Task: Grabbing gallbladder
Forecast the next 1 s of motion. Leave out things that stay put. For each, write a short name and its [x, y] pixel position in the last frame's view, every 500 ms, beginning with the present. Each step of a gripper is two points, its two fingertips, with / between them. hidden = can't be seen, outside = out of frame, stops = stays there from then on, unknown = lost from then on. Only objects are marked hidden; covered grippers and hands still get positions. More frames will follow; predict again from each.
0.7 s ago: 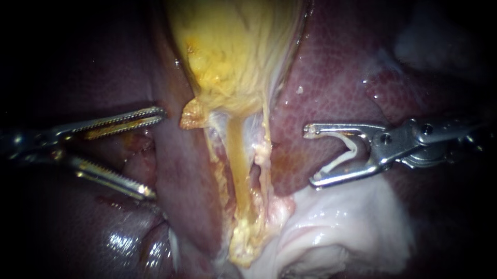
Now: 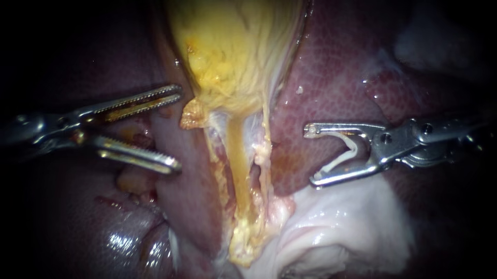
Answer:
left gripper: [180, 92]/[179, 167] [199, 91]/[203, 144] [207, 109]/[210, 118]

